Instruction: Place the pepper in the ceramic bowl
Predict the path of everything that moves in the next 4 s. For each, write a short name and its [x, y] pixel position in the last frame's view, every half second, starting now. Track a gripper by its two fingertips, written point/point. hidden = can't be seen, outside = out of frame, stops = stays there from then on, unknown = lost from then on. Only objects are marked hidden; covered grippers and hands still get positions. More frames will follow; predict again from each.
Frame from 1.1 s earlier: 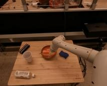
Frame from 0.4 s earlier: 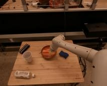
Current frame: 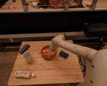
orange-red chili pepper: [47, 53] [47, 52] [46, 52] [46, 52] [46, 52] [46, 52] [46, 52] [48, 52] [50, 53]
robot's right gripper: [49, 52]/[49, 50] [49, 52]/[49, 50] [49, 51]/[49, 50] [49, 52]/[49, 49] [49, 52]/[49, 49] [49, 52]/[49, 49] [48, 53]/[49, 47] stops

